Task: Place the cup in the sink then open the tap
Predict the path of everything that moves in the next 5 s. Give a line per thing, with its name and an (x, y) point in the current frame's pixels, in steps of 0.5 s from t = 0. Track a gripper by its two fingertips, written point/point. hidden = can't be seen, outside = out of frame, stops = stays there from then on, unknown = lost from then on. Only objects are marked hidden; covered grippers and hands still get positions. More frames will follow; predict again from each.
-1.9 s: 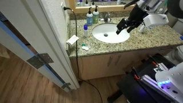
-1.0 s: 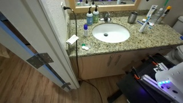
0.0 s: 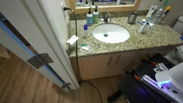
stainless steel cup: (132, 18) (132, 18) (132, 18) (132, 18) (132, 18) (132, 18) (133, 18) (133, 18) (136, 11) hidden (136, 1)
gripper: outside (162, 3)/outside (158, 6)/(149, 1) (147, 11)/(140, 8) (145, 12)/(138, 9) (142, 18)/(135, 15) (141, 19)/(135, 17) (139, 19)/(137, 18) (139, 14)/(139, 14) outside outside

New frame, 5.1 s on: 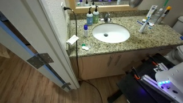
stainless steel cup: (136, 1) (136, 5) (127, 22) (125, 25) (120, 31) (116, 31) (113, 32) (112, 32) (108, 32) stops
gripper: outside (142, 5)/(141, 5) (132, 21)/(132, 21) (130, 25)/(129, 25) (125, 31)/(124, 31) (120, 33)/(120, 33) (117, 33)/(116, 33) (115, 33)/(115, 33) (112, 33)/(112, 33) stops

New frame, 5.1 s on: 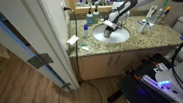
gripper: (111, 33)/(110, 33) (112, 33)/(110, 32) (118, 33)/(111, 31) (123, 28)/(116, 25) (133, 23)/(125, 20) (137, 20)/(129, 17) (131, 6)/(122, 4) (128, 6)/(119, 5) (119, 6)/(111, 6) (116, 9)/(108, 9) (113, 14)/(106, 15)

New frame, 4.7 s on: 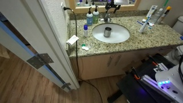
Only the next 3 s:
gripper: (114, 13)/(107, 13) (113, 15)/(106, 15) (111, 15)/(108, 15) (110, 14)/(108, 14) (112, 7)/(110, 7) outside outside

